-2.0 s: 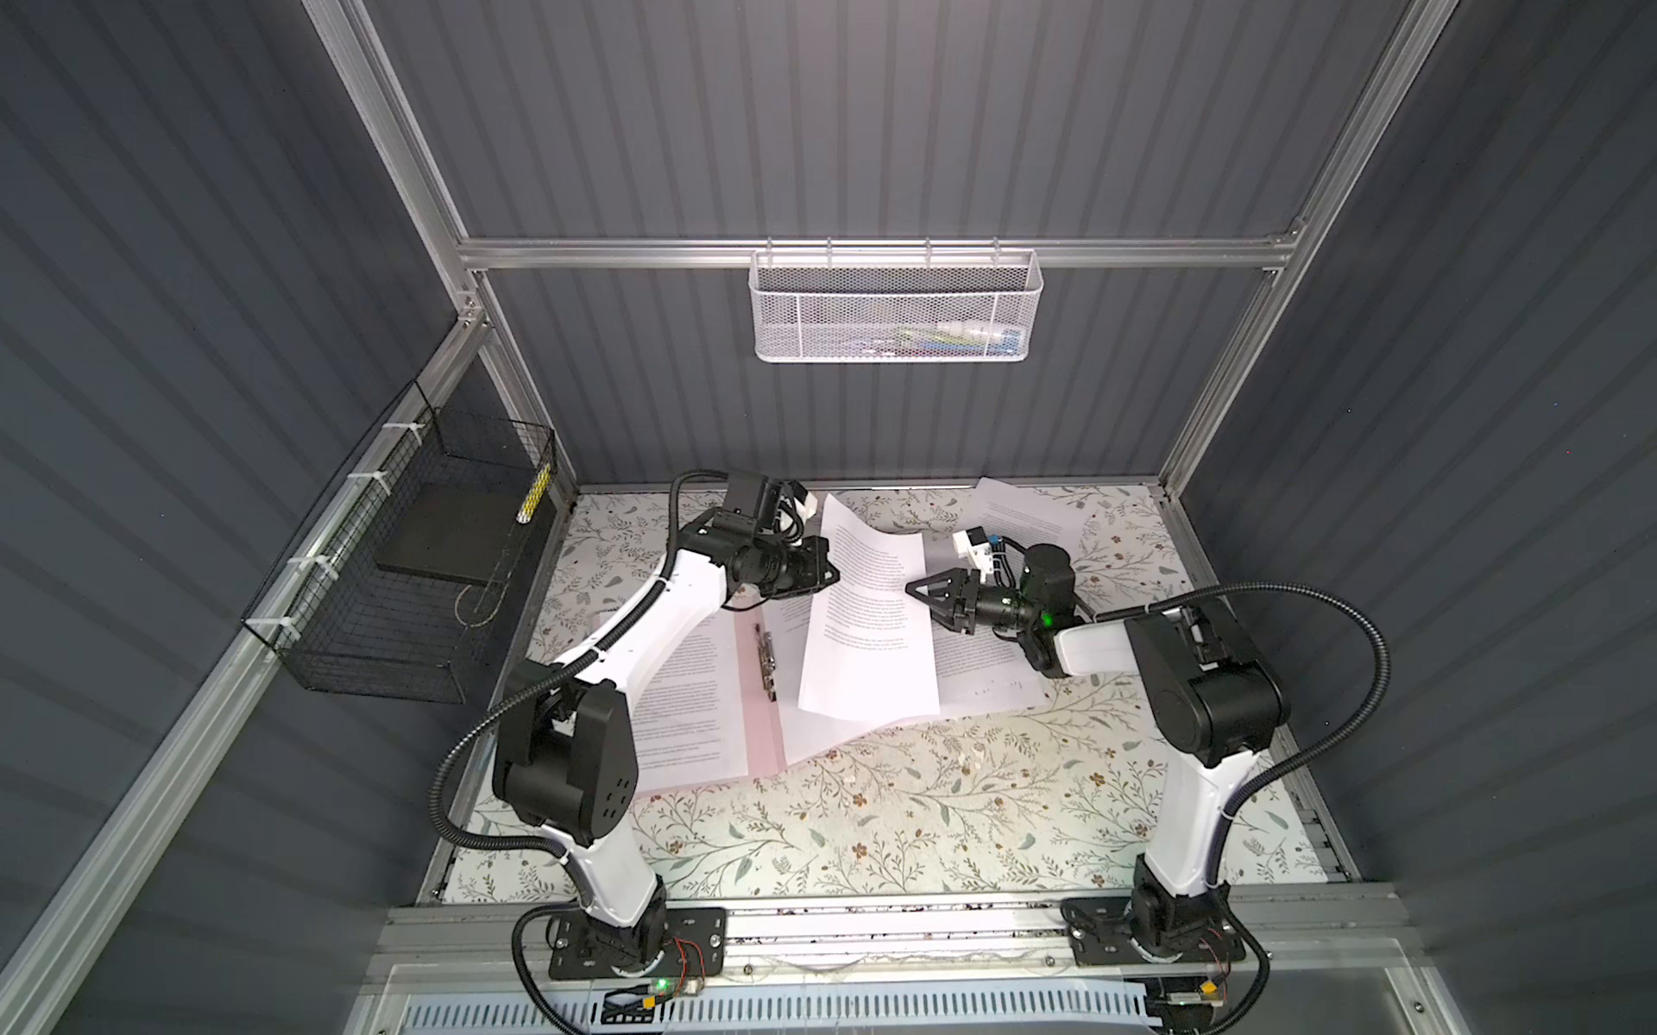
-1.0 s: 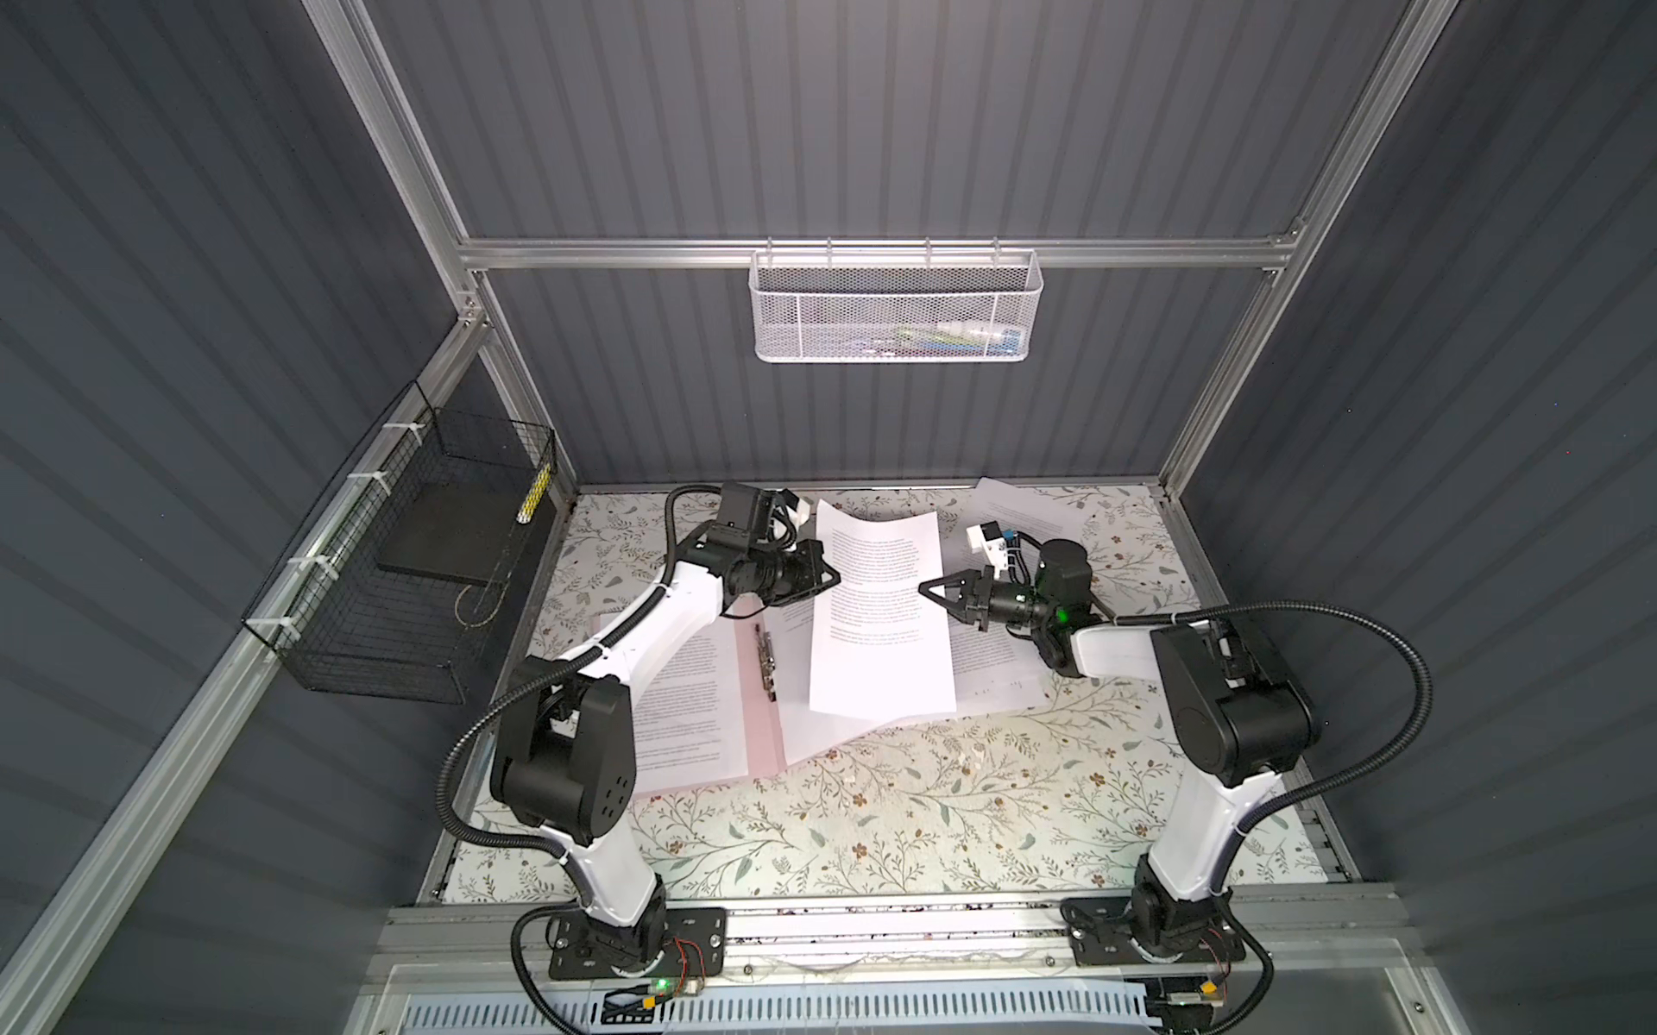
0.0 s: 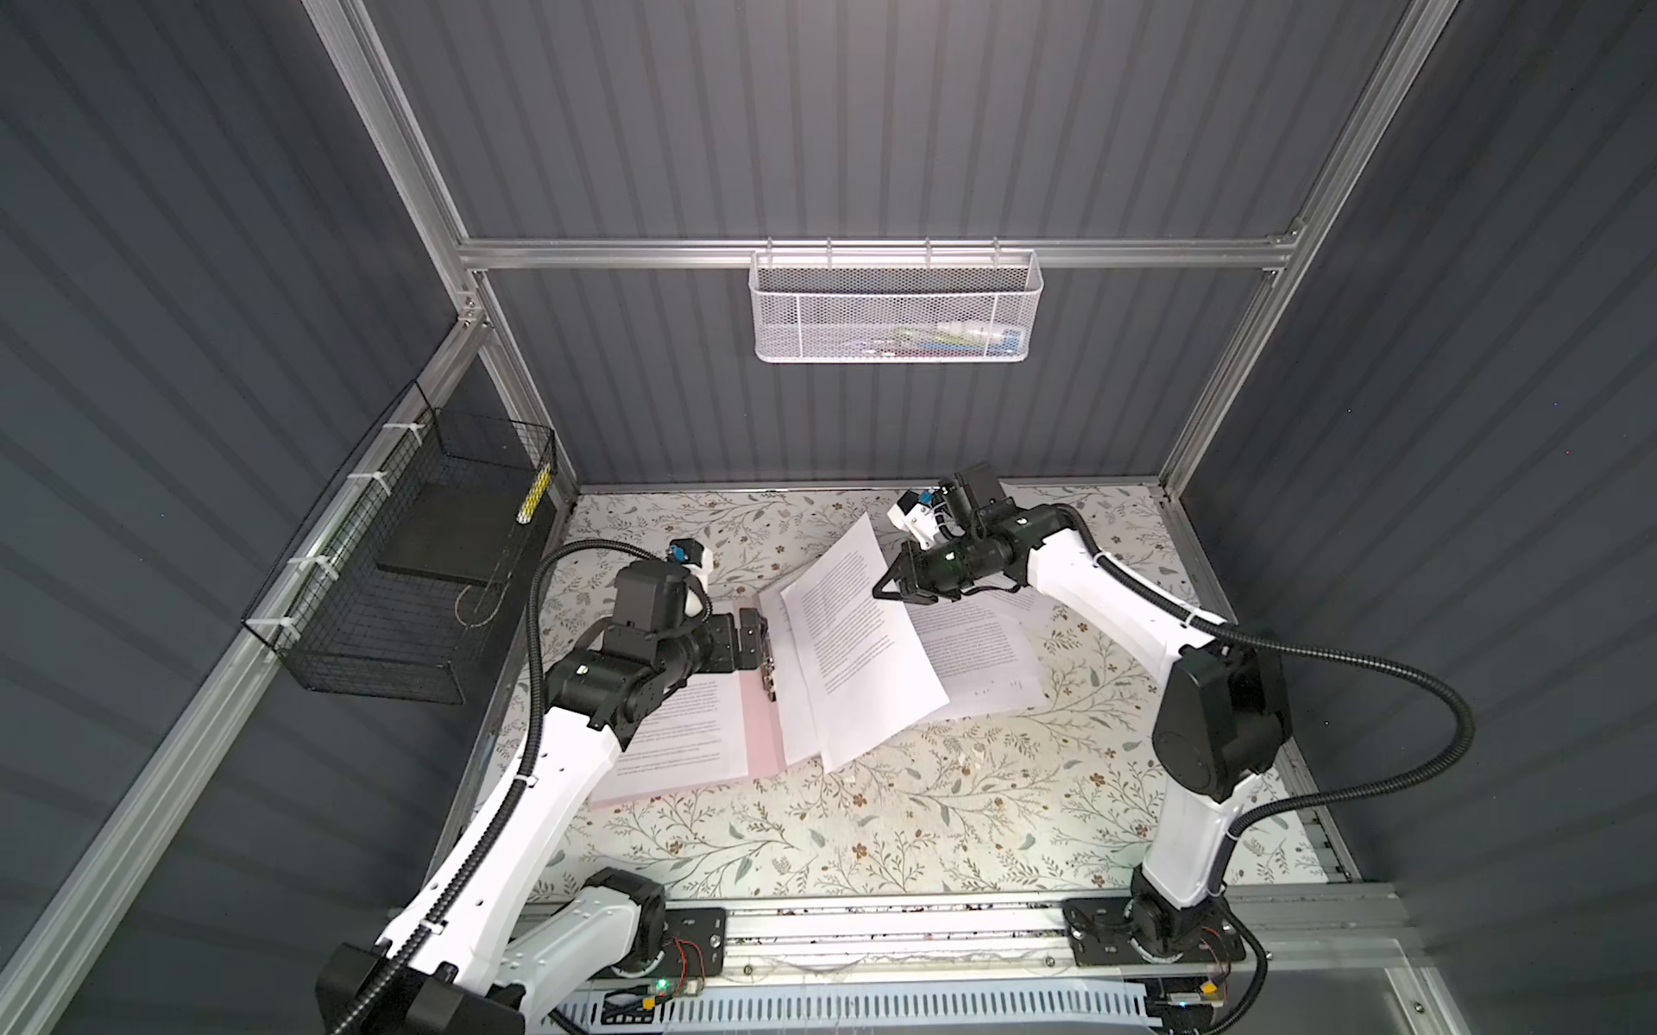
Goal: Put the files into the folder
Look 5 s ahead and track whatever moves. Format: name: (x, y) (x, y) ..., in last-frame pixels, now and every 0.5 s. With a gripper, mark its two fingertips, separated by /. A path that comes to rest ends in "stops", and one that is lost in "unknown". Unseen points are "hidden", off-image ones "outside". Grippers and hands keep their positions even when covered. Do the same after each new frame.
robot's right gripper: (873, 593)/(874, 594) (863, 590)/(865, 590) (851, 591)/(853, 591) (845, 593)/(847, 593) (841, 594)/(843, 595) (838, 592)/(840, 592) (836, 602)/(838, 602) (838, 605)/(840, 605) (839, 606)/(842, 607) (844, 589)/(865, 596) (923, 592)/(975, 605)

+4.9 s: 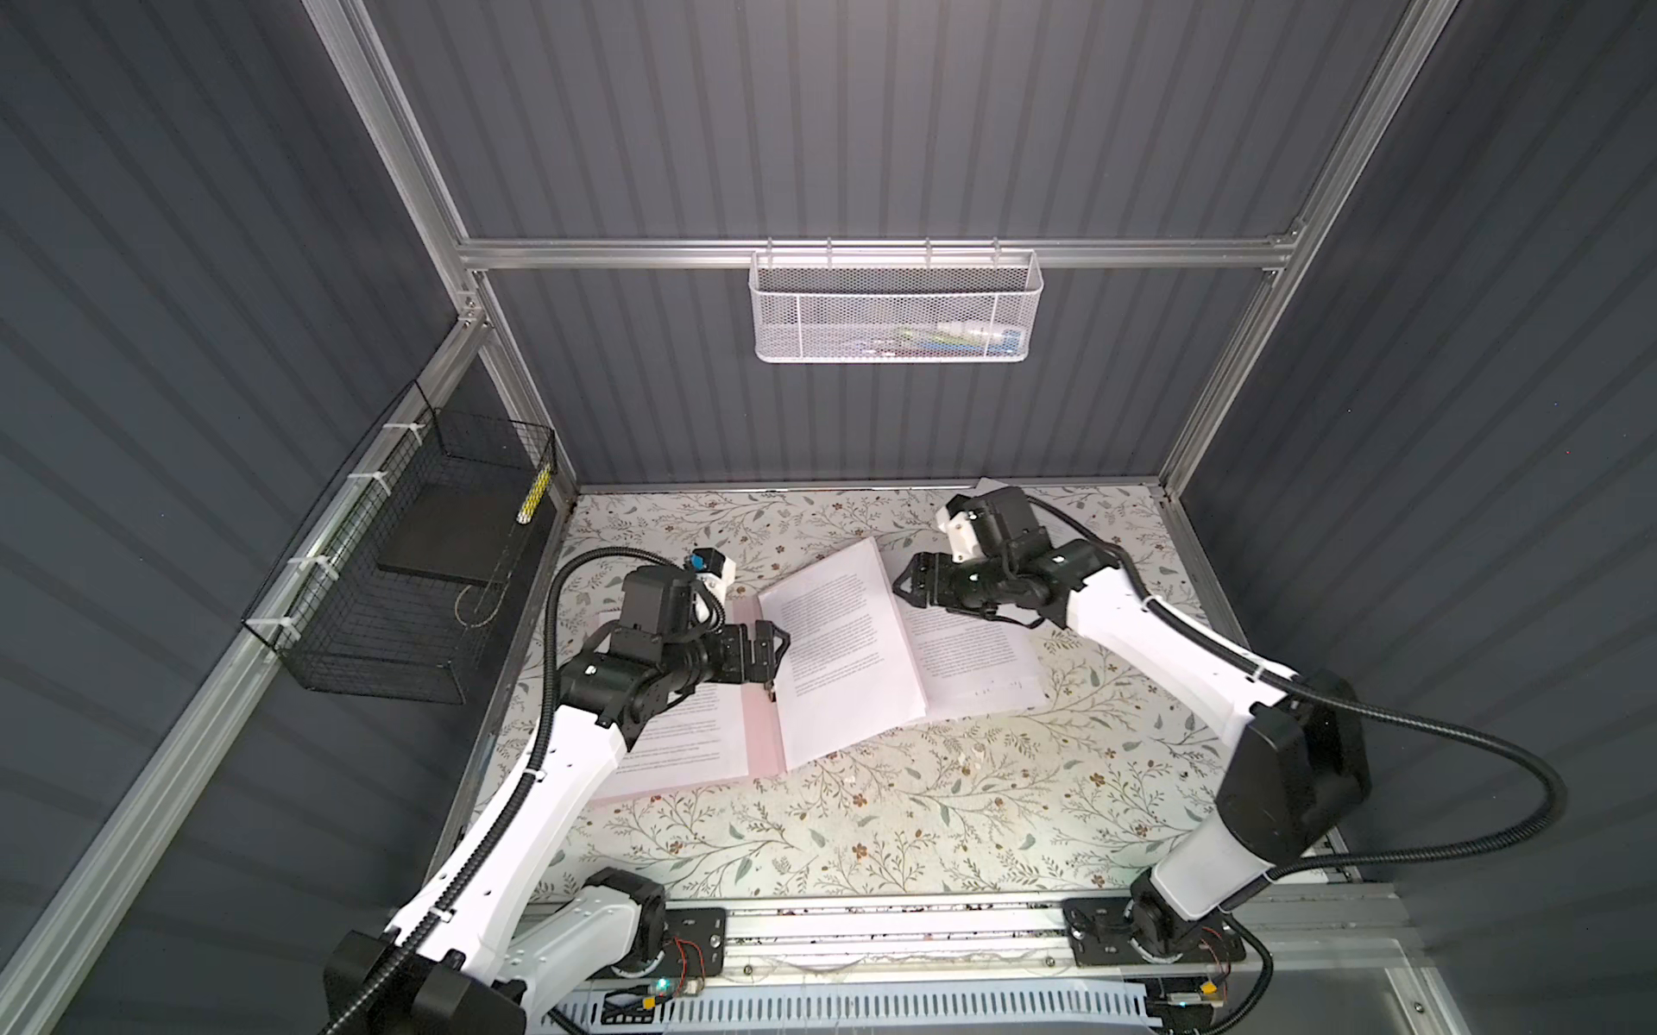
printed paper sheet: (953, 660) (953, 660) (957, 666) (968, 680) (971, 683) (971, 683) (977, 686) (987, 690) (1005, 699) (1025, 710) (1031, 716)
printed paper sheet: (961, 618) (961, 618) (963, 623) (969, 632) (971, 634) (971, 634) (975, 637) (980, 641) (989, 650) (998, 661) (1002, 665)
robot's left gripper: (726, 638)/(788, 640) (755, 641)/(810, 645) (829, 655)/(883, 673) (925, 663)/(982, 701) (969, 740)/(1025, 785) (977, 687)/(1036, 714) (973, 726)/(1032, 758) (994, 732)/(1051, 767) (1072, 762)/(1132, 802) (997, 747)/(1054, 790) (979, 748)/(1034, 788)
robot's right gripper: (895, 587)/(936, 596) (978, 659)/(1031, 683) (973, 661)/(1020, 691) (1116, 660)/(1140, 717) (1094, 667)/(1121, 719) (1082, 659)/(1105, 711) (1074, 653)/(1096, 704) (1089, 643)/(1116, 694) (1112, 645)/(1143, 699) (1102, 658)/(1137, 710) (1098, 648)/(1139, 696)

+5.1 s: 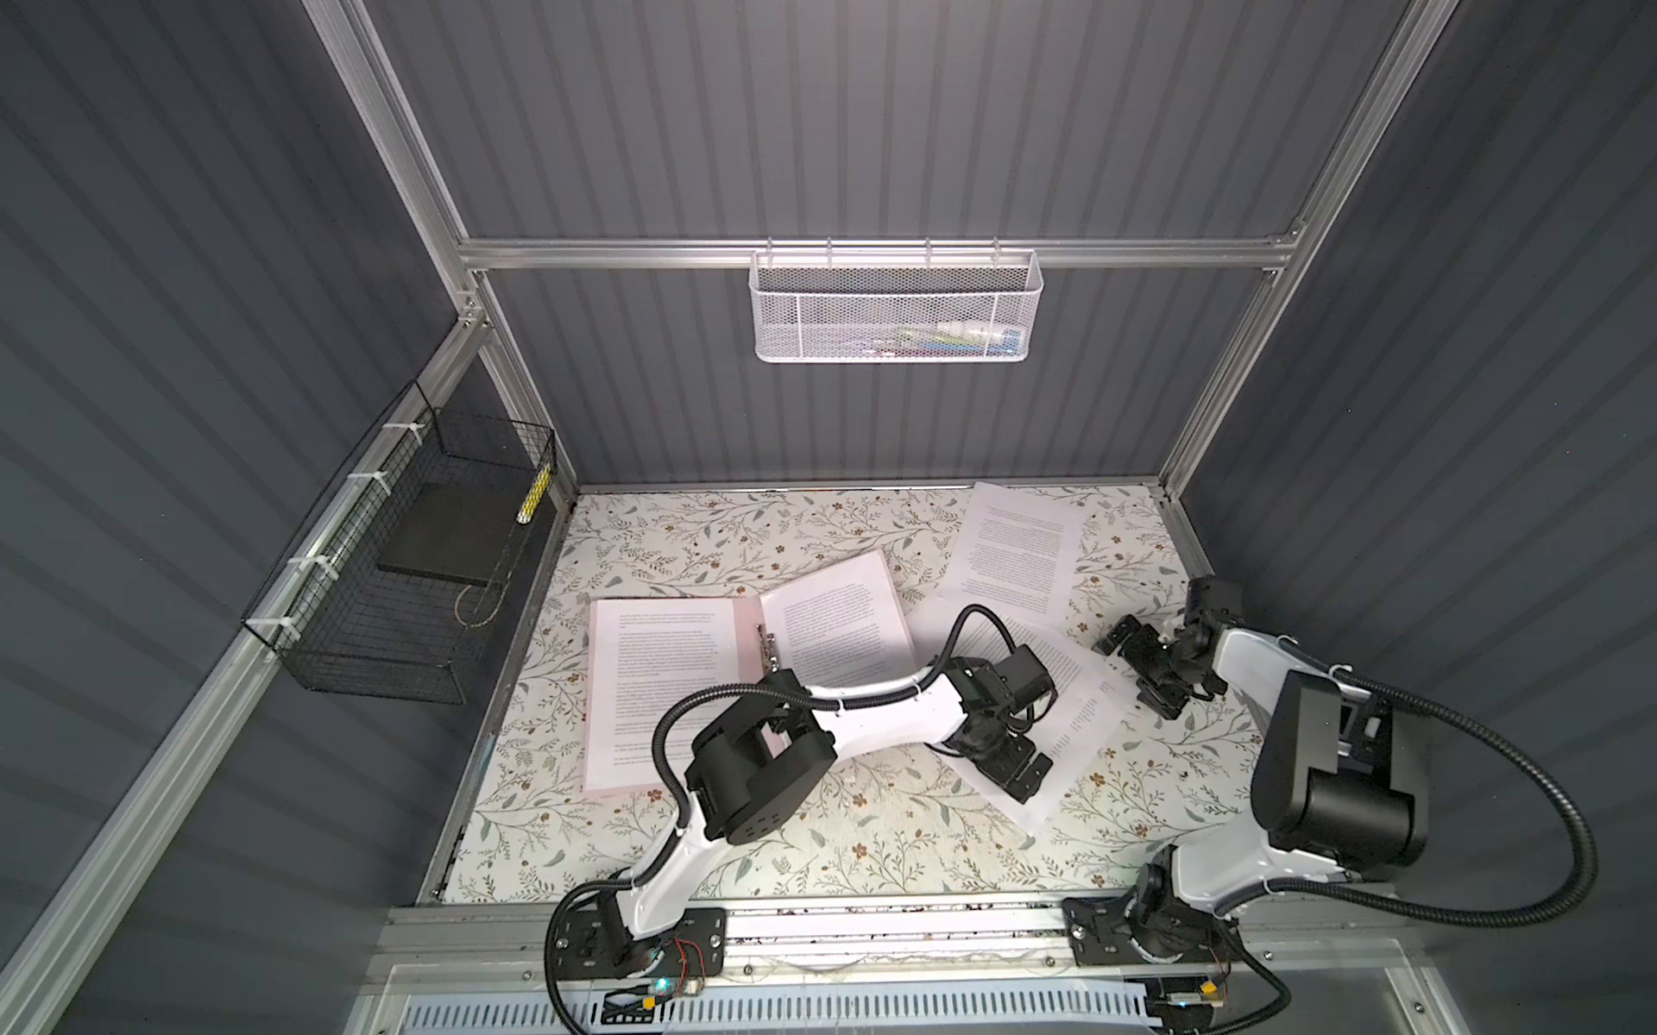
printed paper sheet: (1030, 717) (1028, 717) (1022, 711) (1023, 704) (1039, 693) (1069, 691) (1037, 649) (1004, 608) (943, 612) (882, 615) (855, 634)
robot's left gripper: (979, 750)/(1034, 790) (987, 752)/(1041, 792) (991, 752)/(1045, 792) (991, 753)/(1045, 792) (995, 755)/(1049, 792) (1014, 710)/(1071, 744) (871, 649)/(935, 696) (800, 640)/(869, 686) (761, 647)/(831, 690) (789, 664)/(853, 713) (790, 665)/(853, 713)
robot's right gripper: (1094, 648)/(1137, 695) (1082, 653)/(1130, 695) (1052, 666)/(1087, 714) (1058, 684)/(1080, 722) (1076, 712)/(1077, 714) (1102, 696)/(1103, 698) (1126, 647)/(1128, 648) (997, 587)/(999, 588) (917, 559)/(919, 559) (890, 591)/(892, 591) (873, 607)/(875, 607)

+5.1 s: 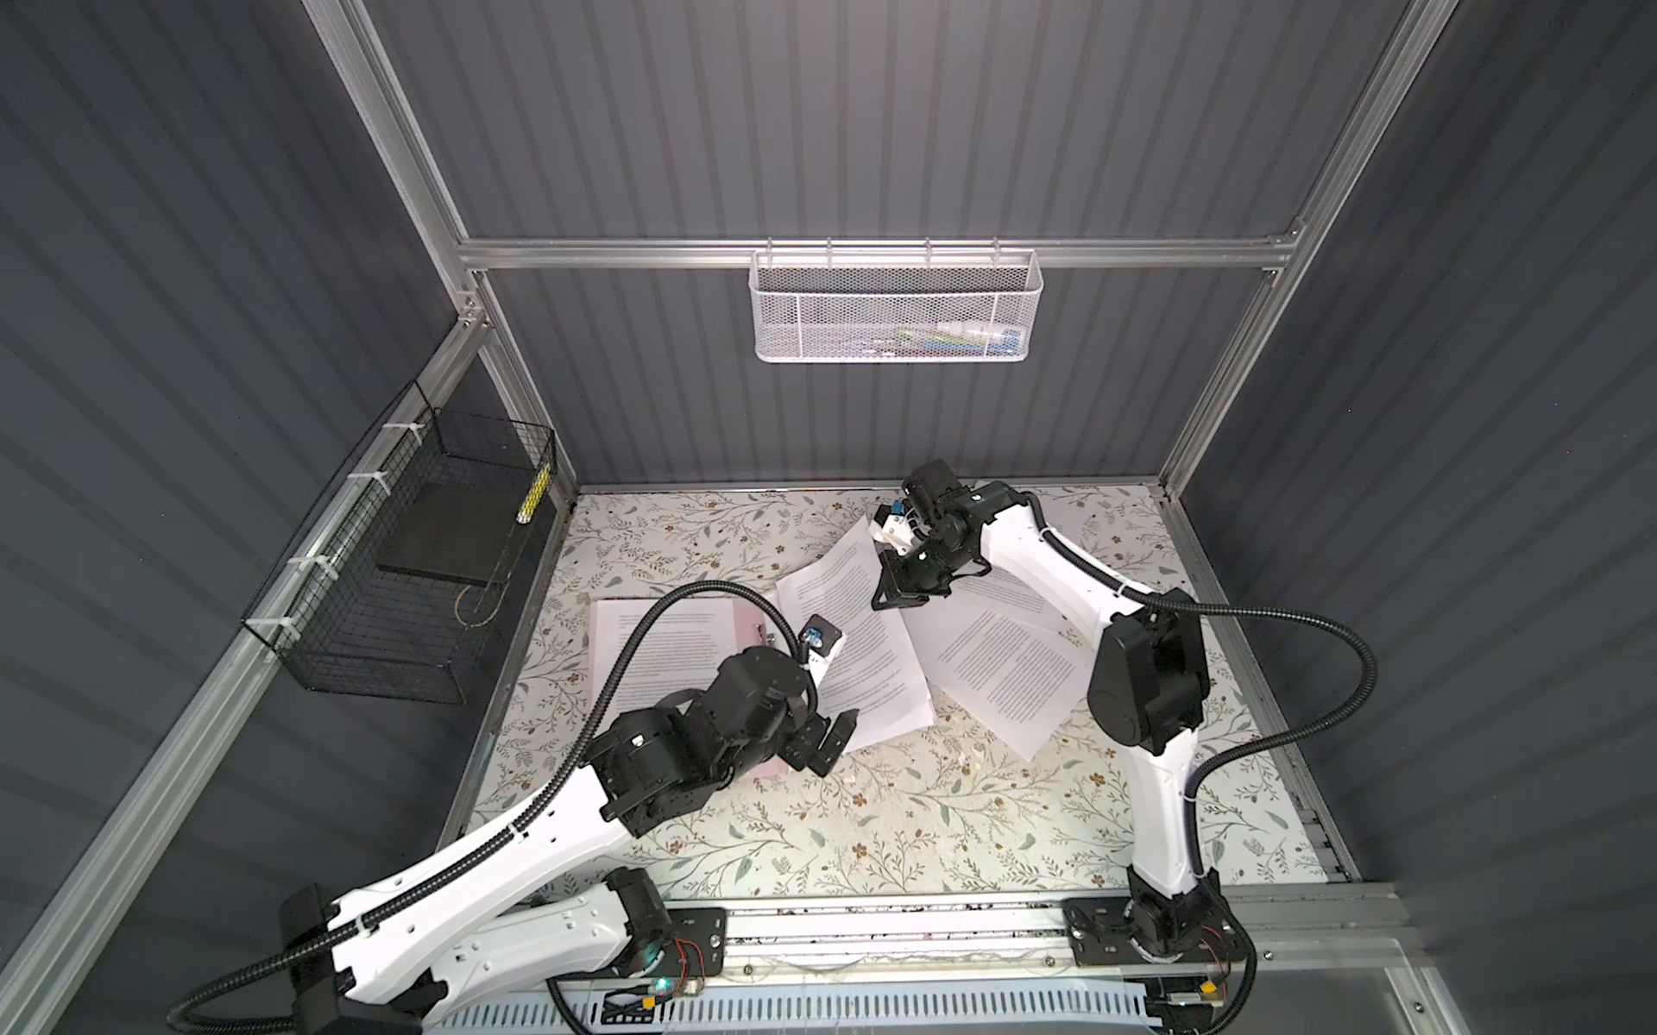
robot's left gripper: (791, 665)/(854, 713) (793, 667)/(855, 715) (795, 669)/(857, 716) (796, 669)/(857, 717) (797, 670)/(858, 717) (798, 670)/(859, 718) (800, 672)/(860, 720) (819, 682)/(876, 731) (849, 680)/(907, 724) (891, 656)/(949, 697) (960, 660)/(1015, 695)
robot's right gripper: (871, 607)/(873, 607) (860, 610)/(861, 611) (855, 620)/(857, 620) (853, 621)/(854, 621) (847, 620)/(859, 622) (850, 617)/(877, 620) (957, 578)/(1011, 594) (1014, 637)/(1067, 667) (958, 648)/(1005, 678) (1005, 676)/(1046, 719) (1061, 650)/(1097, 699)

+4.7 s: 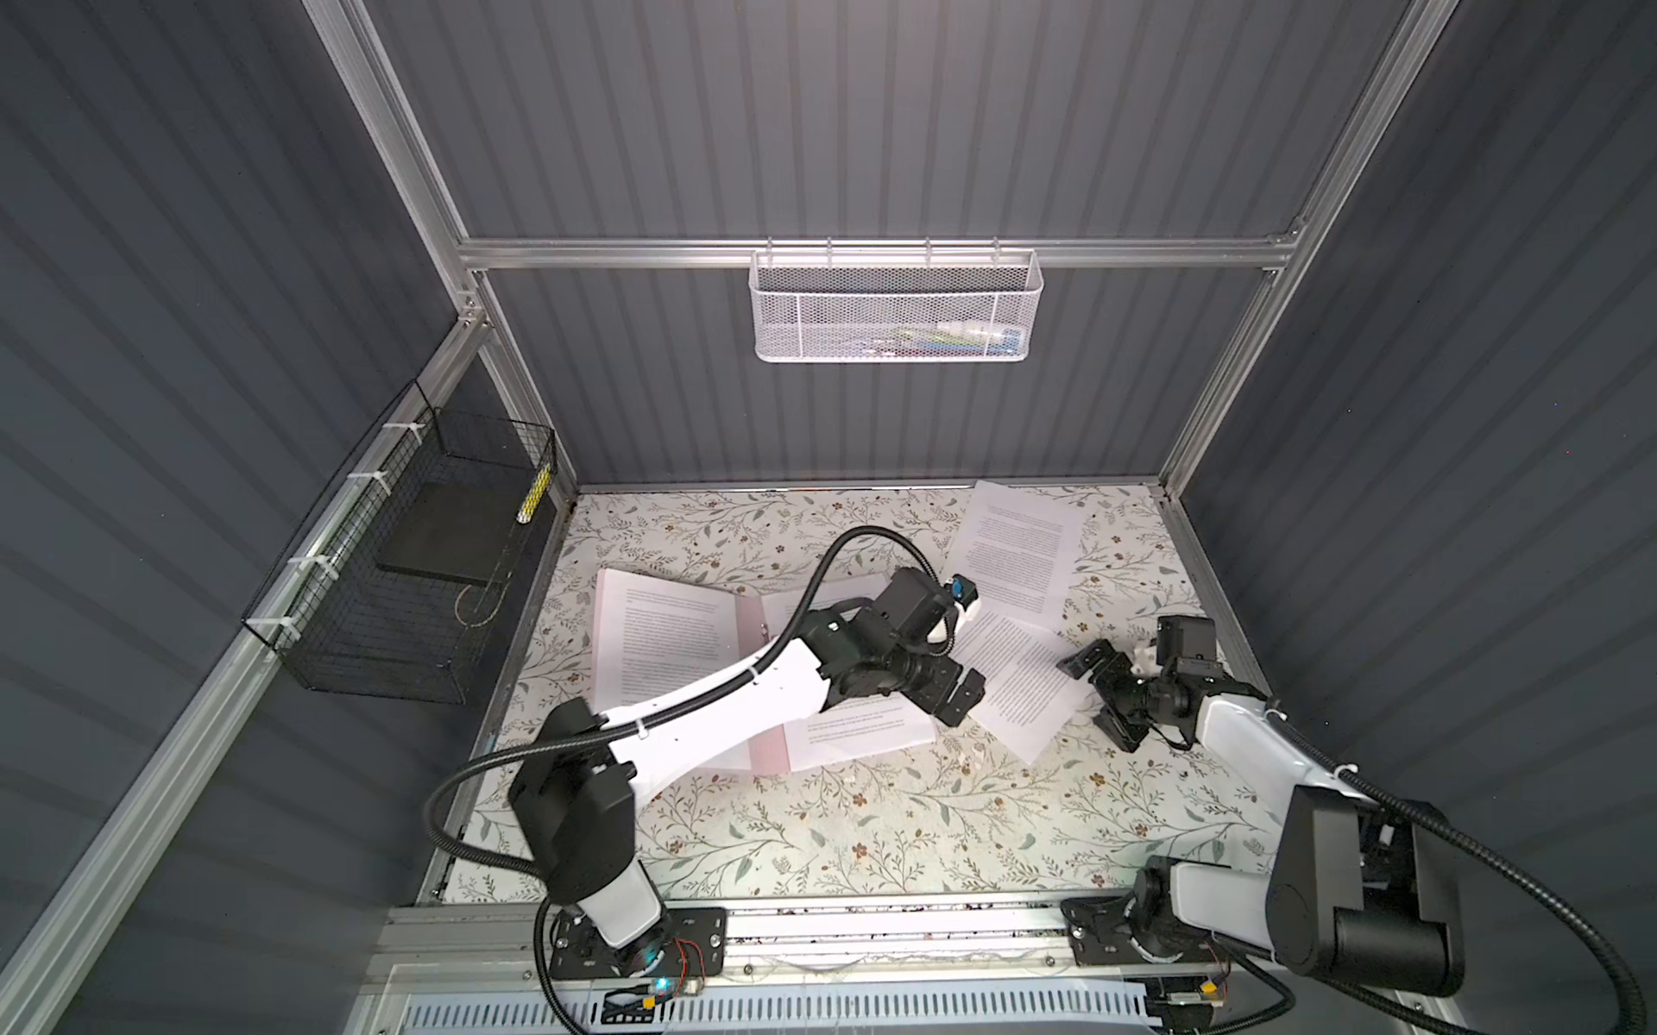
printed paper sheet: (1004, 668) (1004, 670) (1019, 673) (1033, 675) (1055, 688) (1048, 687) (1043, 686) (1040, 686) (1034, 688) (1036, 690) (1049, 694)
robot's left gripper: (926, 657)/(982, 698) (950, 658)/(1005, 686) (930, 649)/(983, 672) (970, 676)/(1023, 702) (1010, 721)/(1069, 744) stops
robot's right gripper: (1058, 665)/(1093, 718) (1059, 663)/(1096, 712) (1044, 709)/(1079, 762) (1056, 708)/(1091, 764) (1122, 713)/(1162, 776) (1111, 706)/(1153, 764) (1110, 688)/(1153, 744) (1122, 681)/(1166, 735) (1081, 658)/(1121, 708) (1035, 667)/(1064, 718) (1040, 669)/(1058, 724)

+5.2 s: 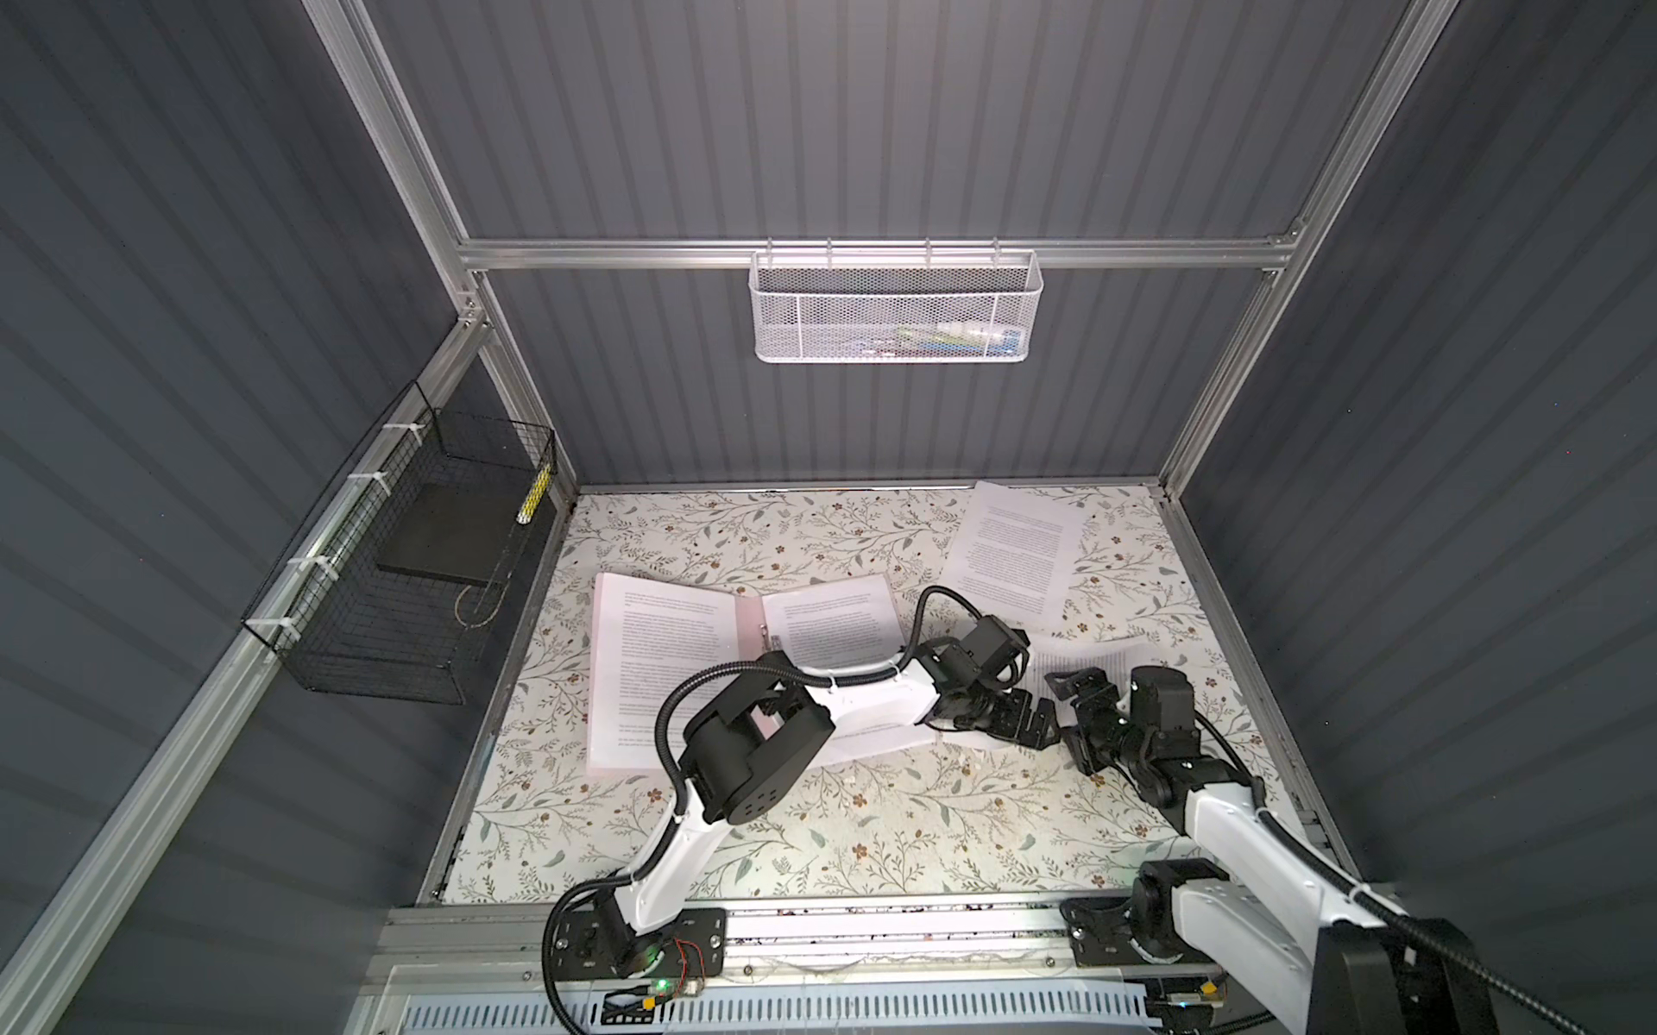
printed paper sheet: (1054, 696) (1056, 696) (1059, 696) (1061, 696) (985, 657) (908, 618) (849, 598) (862, 649) (859, 654) (846, 661) (844, 662)
robot's left gripper: (1002, 727)/(1059, 741) (1002, 728)/(1059, 741) (1006, 729)/(1061, 741) (1004, 734)/(1061, 747) (923, 635)/(988, 665) (812, 613)/(882, 657) (781, 650)/(845, 705) (759, 658)/(825, 709) (787, 672)/(848, 724) stops
robot's right gripper: (1049, 676)/(1063, 727) (1068, 702)/(1076, 746) (1072, 712)/(1076, 741) (1083, 718)/(1084, 720) (1098, 643)/(1100, 645) (910, 577)/(912, 577) (896, 565)/(898, 565) (897, 632)/(899, 631) (884, 615)/(885, 615) (866, 627)/(868, 626) (863, 631)/(865, 630)

